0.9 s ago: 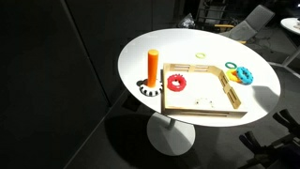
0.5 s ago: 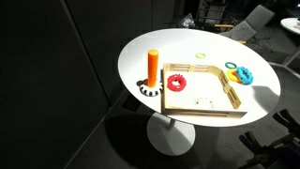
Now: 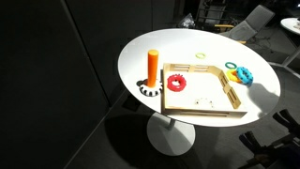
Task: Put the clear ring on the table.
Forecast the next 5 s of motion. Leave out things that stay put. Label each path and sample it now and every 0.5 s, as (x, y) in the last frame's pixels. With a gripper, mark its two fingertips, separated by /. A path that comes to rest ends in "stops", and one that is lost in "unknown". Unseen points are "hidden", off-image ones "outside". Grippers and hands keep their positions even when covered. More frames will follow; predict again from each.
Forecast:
gripper: outside outside (261, 45)/(256, 57) (243, 62)/(237, 73) (243, 63)/(237, 75) (236, 72)/(230, 84) (224, 82)/(219, 94) (215, 84)/(210, 96) (209, 88)/(204, 100) (209, 90)/(204, 103) (204, 94)/(201, 103)

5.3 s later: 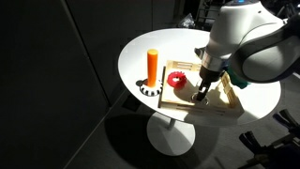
clear ring: (199, 100) (201, 90) (213, 80) (233, 80) (252, 86) (267, 92) (267, 97) (267, 101) stops
gripper: (201, 94)/(199, 99) (203, 85)/(201, 88) (215, 74)/(213, 77) (240, 76)/(237, 79) (263, 85)/(261, 88) (272, 88)/(269, 91) (272, 94)/(269, 97) (274, 92)/(267, 100) (277, 87)/(268, 99) (288, 75)/(279, 86) outside/(298, 61)

